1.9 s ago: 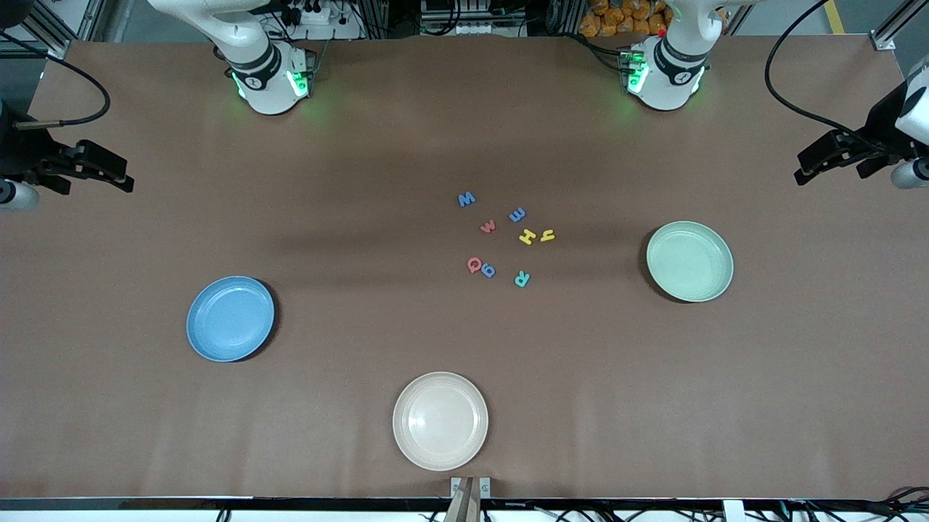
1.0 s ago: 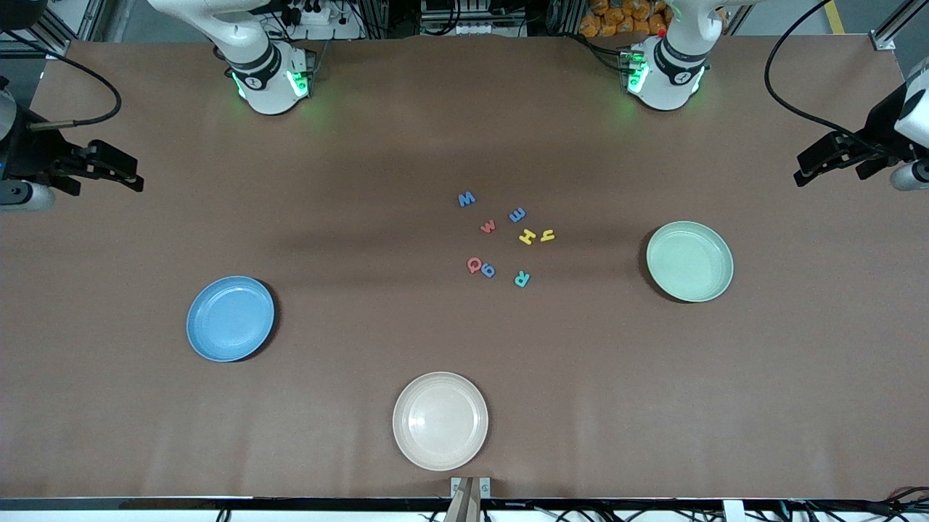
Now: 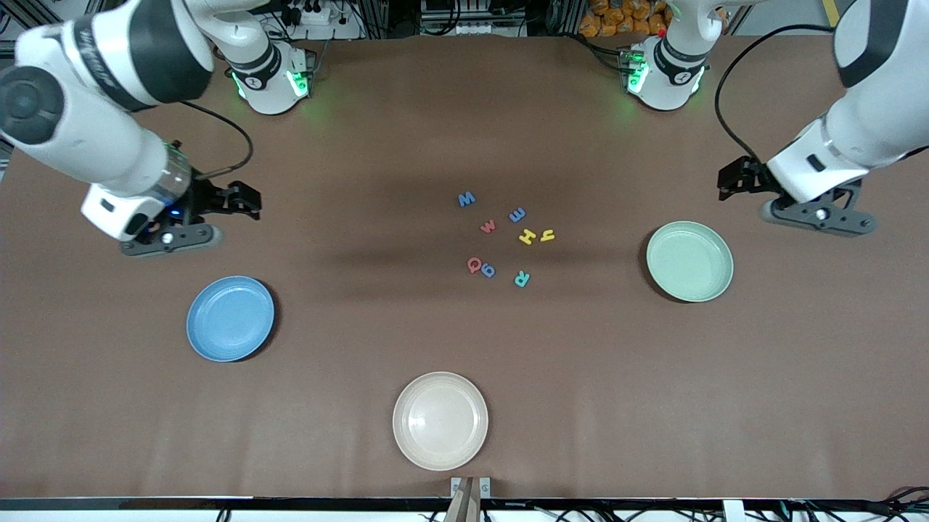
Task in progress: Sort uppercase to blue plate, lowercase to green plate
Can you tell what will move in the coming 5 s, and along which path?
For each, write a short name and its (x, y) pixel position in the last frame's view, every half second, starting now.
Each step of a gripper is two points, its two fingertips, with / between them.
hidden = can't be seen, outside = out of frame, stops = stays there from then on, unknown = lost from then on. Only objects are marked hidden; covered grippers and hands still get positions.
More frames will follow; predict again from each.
robot's left gripper: (723, 197)/(778, 207) (689, 208)/(735, 234) (662, 218)/(697, 252) (641, 219)/(671, 255) (631, 220)/(659, 256) (632, 221)/(659, 257) (628, 222)/(655, 258) (624, 221)/(644, 259) (615, 219)/(634, 256) (599, 218)/(619, 254) (579, 213)/(597, 248)
robot's right gripper: (205, 224)/(255, 215) (288, 224)/(330, 213) (375, 212)/(415, 204) (420, 207)/(455, 200) (436, 207)/(469, 201) (441, 203)/(473, 198) (443, 203)/(472, 198) (454, 205)/(470, 203) (450, 211)/(466, 209) (388, 256)/(406, 257) (292, 287)/(310, 287)

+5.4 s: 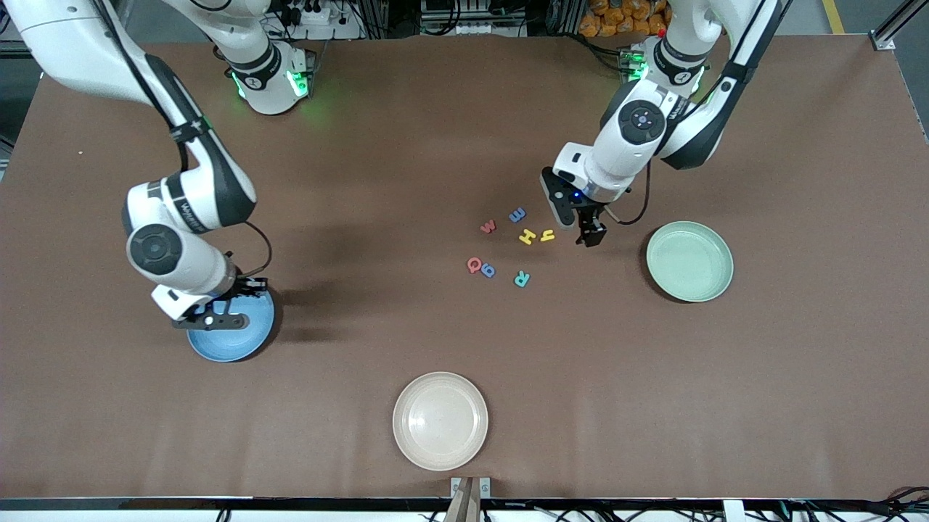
yellow lowercase letter: (547, 235) (547, 235) (547, 235) (547, 235) (547, 235) (547, 235) (547, 235) (547, 235) (546, 236) (552, 242) (620, 250)
robot's left gripper: (564, 207)/(580, 242) (551, 206)/(564, 239) (544, 205)/(557, 238) (547, 210)/(560, 243) (549, 216)/(561, 248) (543, 216)/(555, 247) (544, 219)/(556, 248) (545, 226)/(552, 245) (545, 231)/(550, 241) (551, 238)/(555, 247) (598, 253)/(604, 262)
robot's right gripper: (236, 293)/(254, 293) (212, 298)/(230, 299) (215, 305)/(232, 306) (200, 312)/(236, 314) (202, 311)/(244, 312) (239, 311)/(281, 312) (299, 300)/(341, 300) (371, 285)/(409, 280) (409, 285)/(444, 273) (436, 273)/(467, 257) (448, 273)/(477, 257)

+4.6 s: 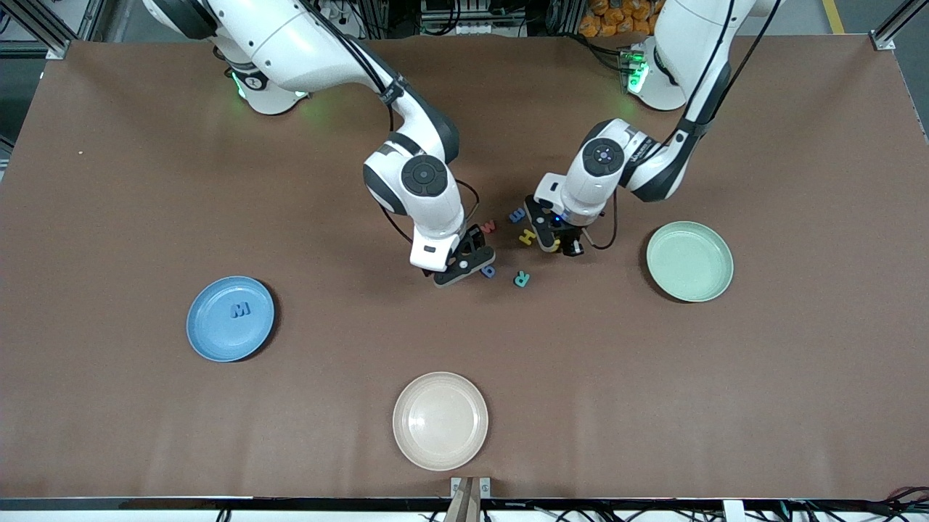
yellow lowercase letter: (553, 244) (633, 252) (709, 259) (720, 254) (710, 263) (694, 273) stops
robot's left gripper: (555, 241)/(559, 250) (612, 254)/(619, 263) (710, 253)/(719, 263) (722, 247)/(731, 256) (707, 259)/(715, 267) (698, 262)/(713, 275) (695, 263)/(720, 280) (683, 260)/(715, 276) (677, 262)/(718, 269) (668, 263)/(710, 262) (644, 260)/(683, 254)
robot's right gripper: (439, 273)/(470, 257) (450, 272)/(478, 256) (459, 265)/(483, 250) (461, 266)/(484, 251) (459, 270)/(480, 255) (458, 272)/(478, 258) (461, 274)/(479, 260) (461, 273)/(478, 261) (464, 274)/(475, 266) (444, 283)/(457, 276) (360, 286)/(376, 281)

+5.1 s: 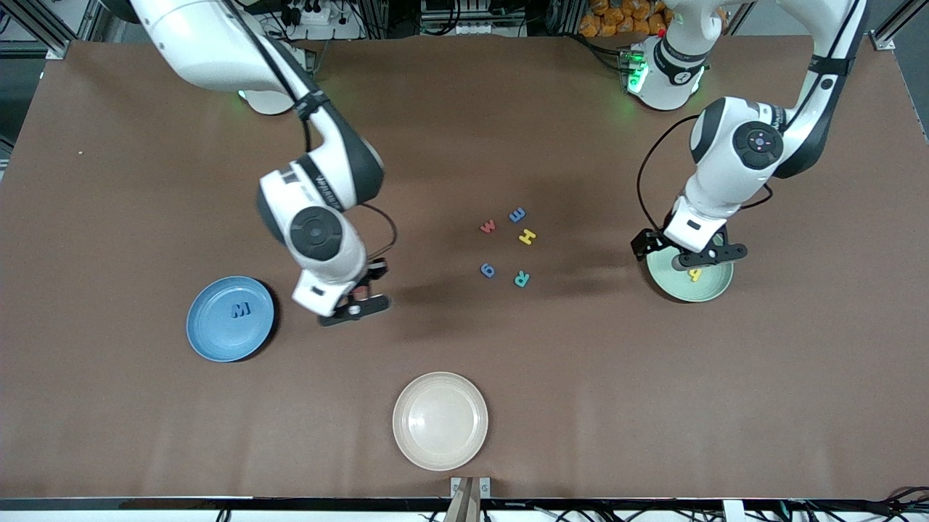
robot's left gripper: (639, 259)/(678, 252) (589, 252)/(622, 235) (534, 258)/(562, 235) (509, 266)/(535, 242) (491, 276)/(518, 251) (477, 272)/(501, 250) (480, 270)/(497, 255) (480, 275)/(497, 260) (481, 276)/(496, 262) (484, 274)/(493, 266) (485, 276)/(493, 269)
robot's right gripper: (345, 286)/(361, 281) (264, 290)/(280, 288) (225, 300)/(241, 299) (217, 306)/(233, 307) (203, 309)/(239, 308) (190, 289)/(234, 288) (180, 261)/(227, 257) (176, 255)/(225, 248) (166, 250)/(218, 242) (151, 252)/(203, 245) (161, 251)/(213, 244)

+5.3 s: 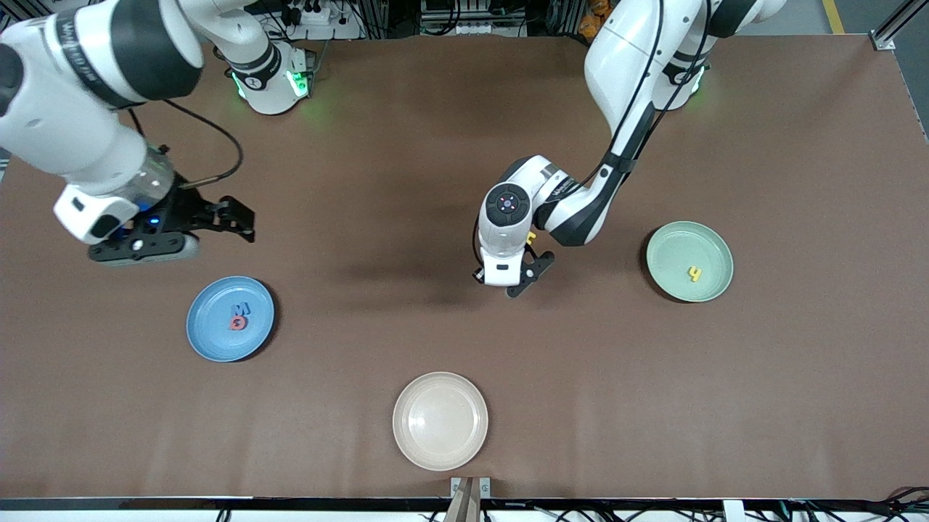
robot's left gripper: (493, 275)/(500, 268) (549, 263)/(559, 258) (638, 252)/(650, 249) (688, 251)/(699, 250) (678, 255)/(691, 255) (670, 257)/(705, 255) (681, 263)/(721, 259) (690, 263)/(731, 259) stops
robot's right gripper: (199, 244)/(251, 238) (277, 242)/(328, 234) (354, 233)/(401, 224) (431, 226)/(474, 215) (483, 216)/(518, 203) (500, 213)/(529, 197) (498, 220)/(524, 203) (502, 222)/(527, 206) (514, 231)/(538, 214) (516, 240)/(538, 222) (514, 246)/(534, 229)

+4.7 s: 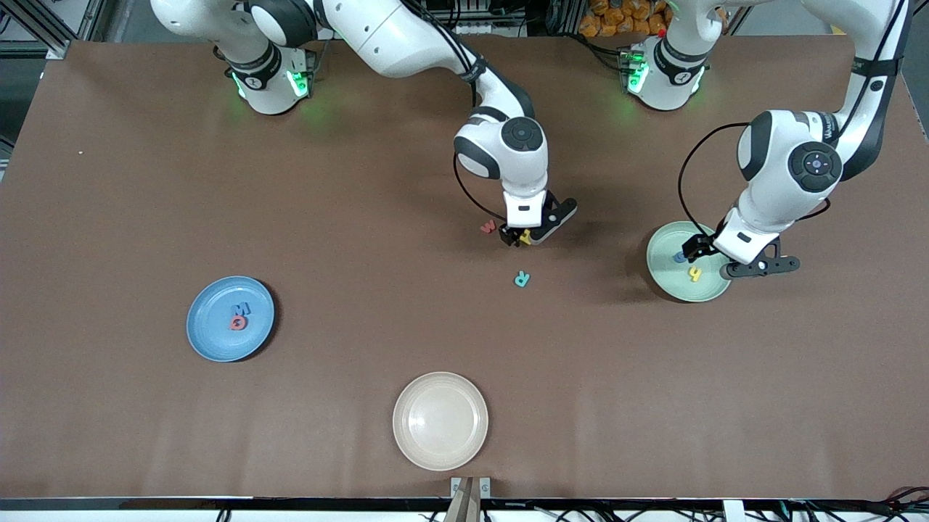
yellow letter H: (527, 236) (527, 236) (527, 236) (527, 236) hidden hidden hidden hidden hidden (219, 307) (219, 307)
robot's left gripper: (691, 260)/(733, 255) (691, 260)/(732, 255) (691, 260)/(732, 255) (694, 260)/(735, 255) (696, 261)/(737, 255) (679, 255)/(720, 249) (608, 231)/(649, 230) (554, 205)/(593, 218) (519, 189)/(550, 212) (515, 186)/(540, 210) (518, 189)/(539, 212)
robot's right gripper: (515, 244)/(537, 225) (514, 247)/(533, 229) (516, 247)/(533, 232) (520, 246)/(529, 238) (495, 250)/(506, 243) (352, 265)/(367, 261) (225, 277)/(239, 276) (205, 295)/(218, 295) (185, 308)/(216, 309) (170, 299)/(215, 297) (162, 298)/(211, 295)

